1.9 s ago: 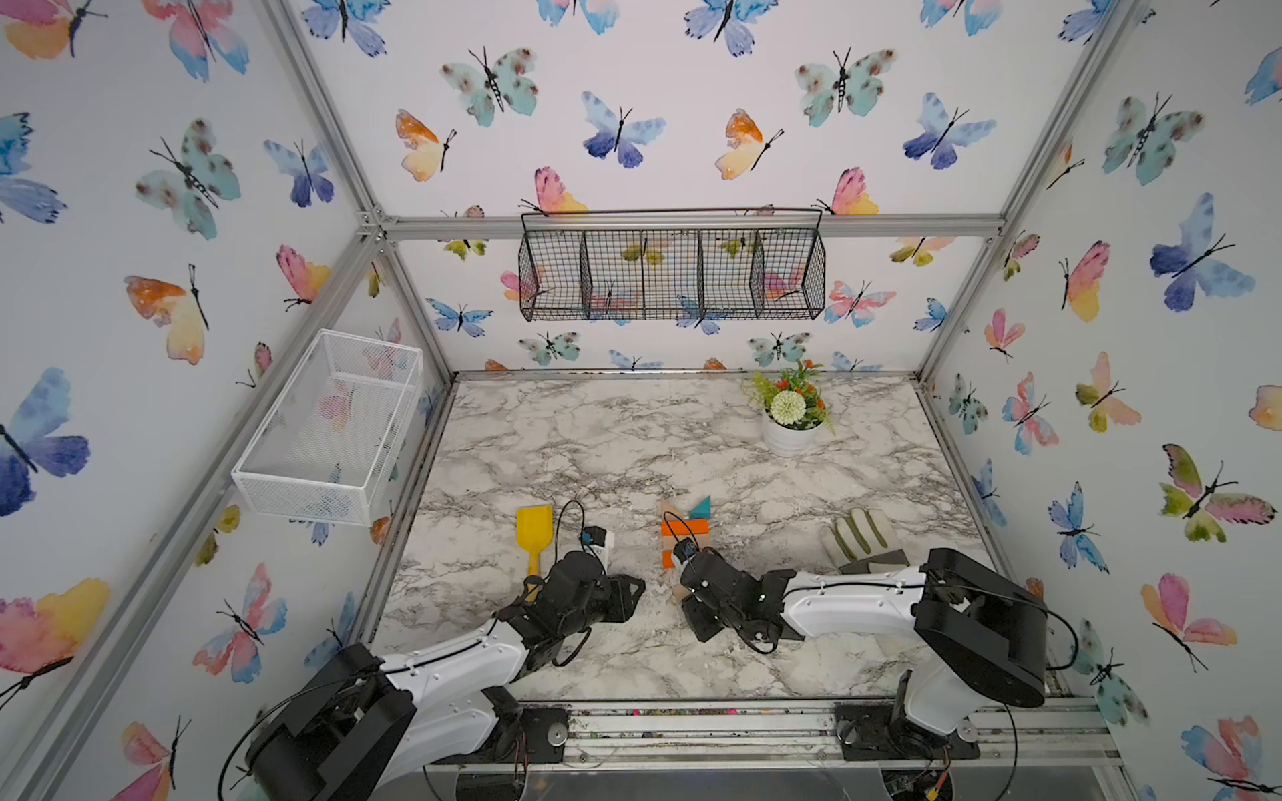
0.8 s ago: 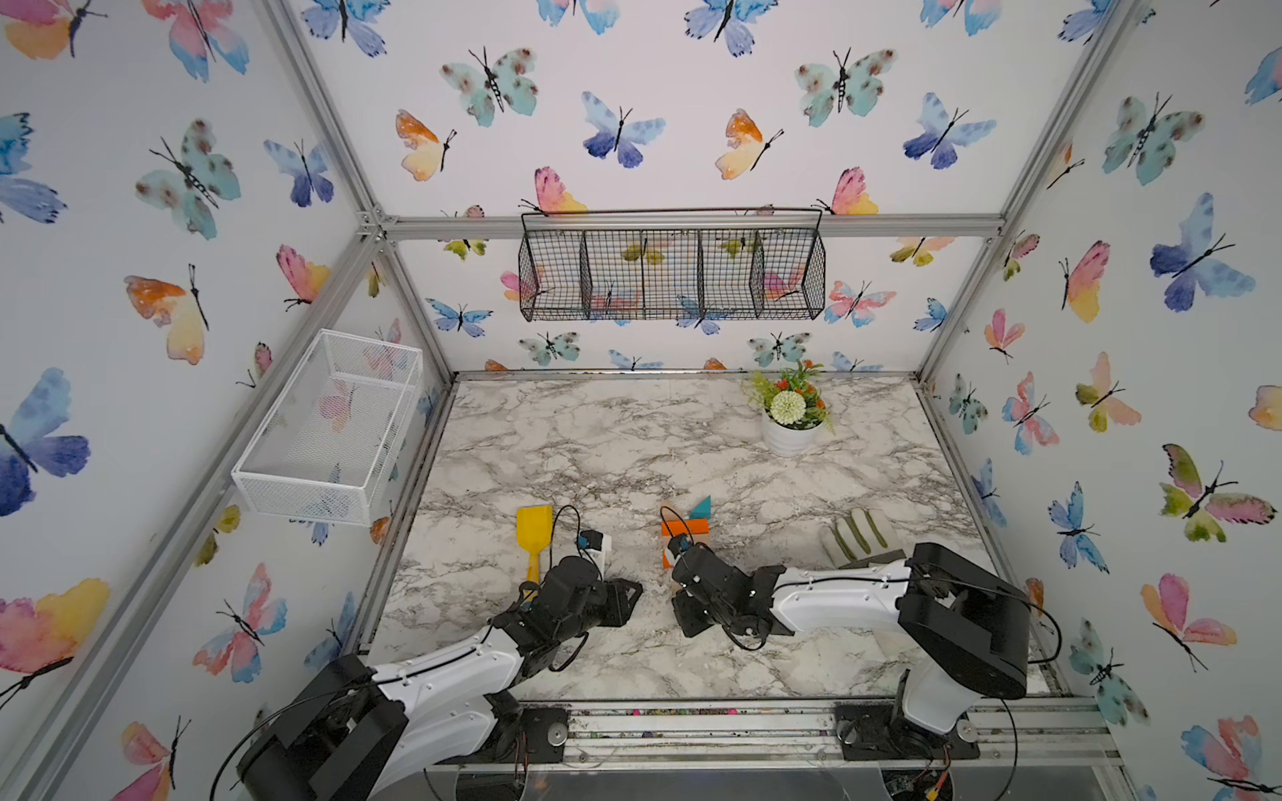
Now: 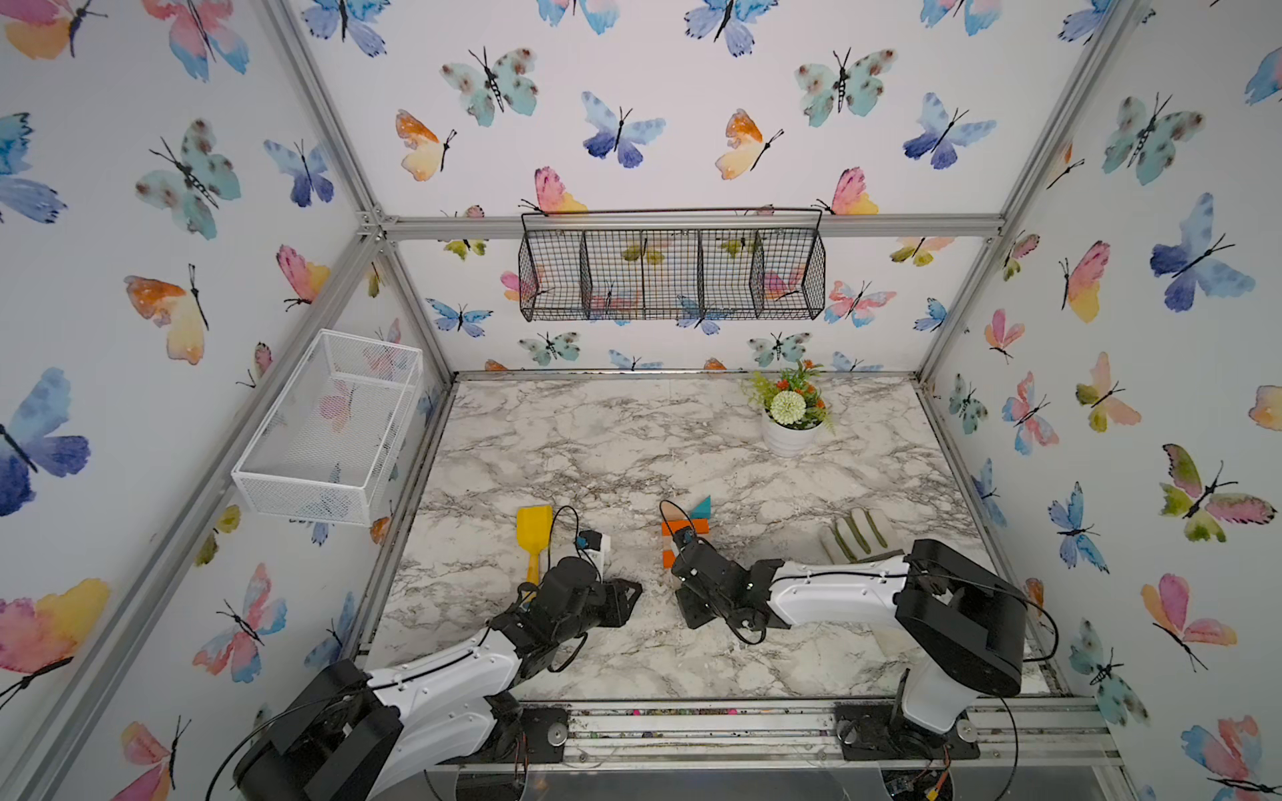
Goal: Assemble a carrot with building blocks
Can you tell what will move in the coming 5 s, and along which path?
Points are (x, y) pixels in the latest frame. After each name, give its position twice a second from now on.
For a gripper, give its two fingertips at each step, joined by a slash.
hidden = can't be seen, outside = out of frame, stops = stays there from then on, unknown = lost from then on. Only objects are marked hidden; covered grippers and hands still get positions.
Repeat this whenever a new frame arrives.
left gripper: (641, 585)/(637, 597) (641, 585)/(637, 597) (642, 585)/(638, 597) (643, 586)/(639, 598) (644, 587)/(640, 599) (645, 587)/(641, 599) (645, 587)/(641, 599) (645, 587)/(641, 599) (645, 587)/(641, 599) (646, 591)/(642, 603) (651, 611)/(645, 627)
right gripper: (677, 591)/(685, 575) (679, 587)/(687, 575) (680, 584)/(690, 573) (697, 584)/(706, 570) (714, 595)/(723, 575) (703, 595)/(713, 575) (705, 589)/(711, 573) (703, 589)/(711, 573) (678, 600)/(683, 586) (677, 602)/(679, 588) (695, 599)/(701, 585)

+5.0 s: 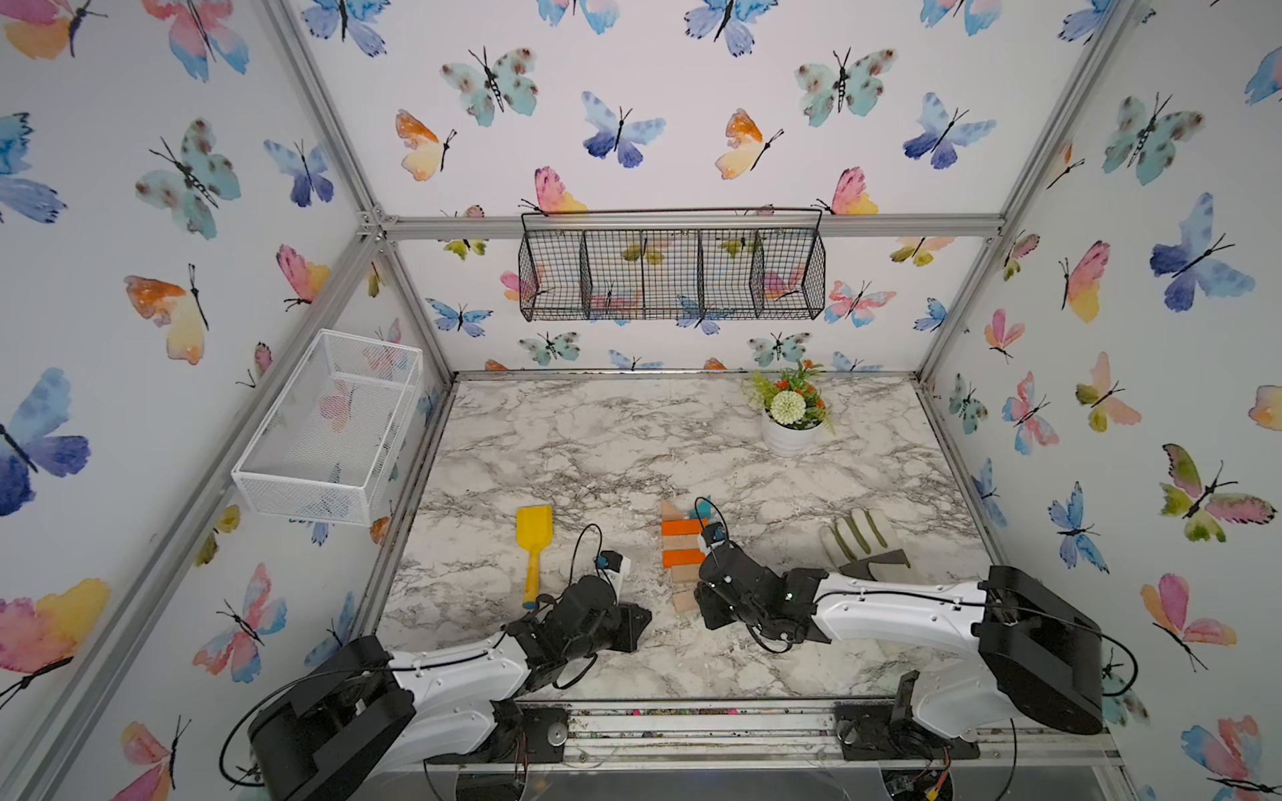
left gripper: (651, 611)/(645, 627) (659, 605)/(655, 621) (669, 599)/(665, 613) (670, 594)/(666, 608) (671, 590)/(668, 604) (671, 589)/(669, 602) (670, 589)/(668, 602) (669, 589)/(667, 601) (669, 589)/(667, 601) (623, 550)/(619, 570) (587, 526)/(587, 554)
right gripper: (695, 599)/(701, 585) (709, 605)/(711, 589) (703, 609)/(705, 597) (697, 606)/(702, 594) (695, 605)/(701, 593) (695, 604)/(701, 592) (694, 602)/(700, 592) (693, 601)/(699, 591) (695, 601)/(701, 589) (735, 556)/(735, 539) (778, 537)/(778, 512)

